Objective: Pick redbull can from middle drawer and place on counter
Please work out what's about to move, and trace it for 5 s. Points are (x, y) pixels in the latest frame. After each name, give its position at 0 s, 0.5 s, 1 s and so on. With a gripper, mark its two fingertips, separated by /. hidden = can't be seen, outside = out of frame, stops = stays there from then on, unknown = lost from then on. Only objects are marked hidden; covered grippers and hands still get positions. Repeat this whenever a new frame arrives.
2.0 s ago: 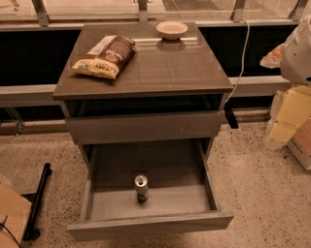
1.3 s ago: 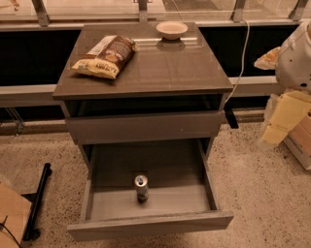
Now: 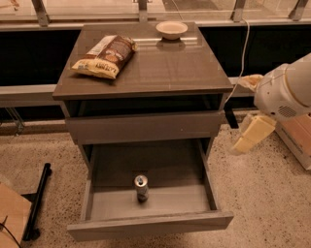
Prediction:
robot gripper with yellow fingers: (233, 152)/(237, 81) (213, 169)/(223, 106) (195, 181)/(210, 126) (189, 184)/(206, 133) (173, 191)/(192, 144) (161, 195)/(180, 150) (148, 198)/(168, 157) (142, 199)/(163, 160) (136, 200)/(157, 162) (133, 195)/(150, 169) (130, 191)/(144, 176)

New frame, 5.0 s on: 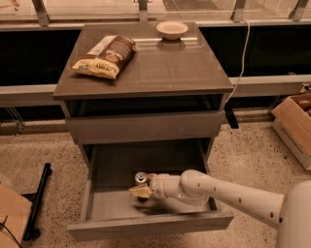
silver redbull can: (142, 186) (148, 187) (154, 187) (165, 176) (186, 141) (207, 106) (213, 94) (209, 82) (203, 67) (198, 51) (194, 43)
robot gripper with yellow fingers: (130, 191)/(144, 176) (136, 191)/(149, 176) (142, 192)/(155, 175) (152, 180)/(165, 163) (171, 145)/(187, 127) (190, 109)/(208, 91) (196, 98)/(214, 79) (192, 84)/(210, 69) (187, 67)/(205, 56) (182, 49)/(200, 42) (179, 41)/(196, 36)

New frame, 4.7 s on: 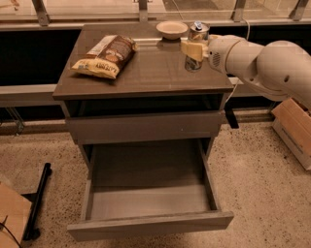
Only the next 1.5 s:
robot gripper with yellow fingers: (181, 44)/(199, 38) (178, 39)/(194, 35) (180, 42)/(194, 37) (181, 51)/(196, 44)

